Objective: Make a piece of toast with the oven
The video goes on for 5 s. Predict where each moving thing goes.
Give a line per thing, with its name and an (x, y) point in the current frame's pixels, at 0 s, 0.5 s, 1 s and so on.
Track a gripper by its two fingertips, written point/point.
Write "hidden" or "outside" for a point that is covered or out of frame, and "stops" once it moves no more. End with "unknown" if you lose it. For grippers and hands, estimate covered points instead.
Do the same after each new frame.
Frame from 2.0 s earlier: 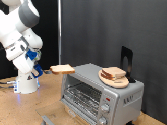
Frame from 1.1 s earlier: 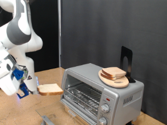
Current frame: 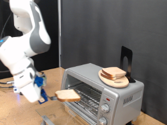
slice of white bread: (68, 95) (80, 92) (85, 89) (85, 90) (85, 92) stops
fork with blue grip block: (45, 96) (60, 94) (67, 90) (65, 91) (61, 92) (54, 93) (47, 93) (44, 88) (42, 78) (48, 70) (62, 62)
gripper: (43, 99)/(44, 95) (57, 96)/(57, 93) (65, 92)/(64, 89) (68, 91)/(67, 88) (59, 95)/(58, 92) (54, 95)/(54, 92) (44, 96)/(44, 92) (42, 93)/(43, 90) (40, 79)/(41, 76) (46, 75)/(46, 72) (61, 63)/(61, 60)

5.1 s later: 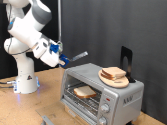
fork with blue grip block: (65, 60) (69, 58) (77, 59) (85, 60) (90, 62) (91, 64) (92, 66) stops
gripper: (64, 63)/(64, 60) (68, 61)/(68, 58) (81, 56)/(81, 53) (87, 59)/(86, 56) (89, 65)/(89, 63) (90, 67)/(89, 64) (91, 68)/(89, 63) (91, 63)/(90, 58) (90, 58)/(89, 53) (88, 55)/(85, 49) (76, 50)/(72, 42)

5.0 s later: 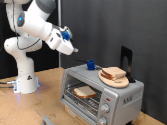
gripper: (76, 50)/(72, 42) (68, 55)/(66, 44) (54, 55)/(53, 43) (47, 58)/(46, 45) (43, 66)/(43, 51) (45, 71)/(47, 57) (45, 80)/(49, 66) (38, 94)/(44, 82) (31, 105)/(38, 92) (28, 111)/(35, 98) (30, 113)/(36, 100)

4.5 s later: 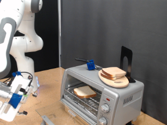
glass oven door with handle: (63, 117) (63, 117) (63, 117) (63, 117) (64, 114) (68, 105) (72, 102) (77, 99) (81, 96) stops
gripper: (28, 111)/(35, 98) (30, 113)/(36, 100) (37, 114)/(44, 102) (42, 112)/(48, 101) (46, 103)/(51, 91) (52, 92)/(55, 80) (62, 83)/(65, 71) (68, 77)/(71, 65) (61, 73)/(64, 61) (57, 73)/(60, 61) (58, 79)/(62, 66)

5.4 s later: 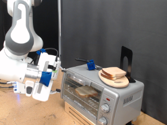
gripper: (61, 89)/(65, 74) (68, 90)/(71, 75) (76, 104)/(80, 88) (76, 103)/(80, 87) (77, 109)/(81, 92) (81, 110)/(84, 93) (94, 124)/(97, 106) outside/(95, 113) outside/(92, 116) outside/(96, 119) outside/(100, 116)

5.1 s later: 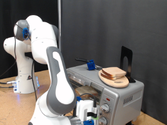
gripper: outside/(100, 116) outside/(102, 118) outside/(102, 122) (102, 124)/(102, 124) (104, 124)/(104, 124) (103, 124)/(103, 124) (101, 124)/(101, 124) (101, 124)/(101, 124) (102, 122)/(102, 122) (102, 122)/(102, 122) (102, 121)/(102, 121)

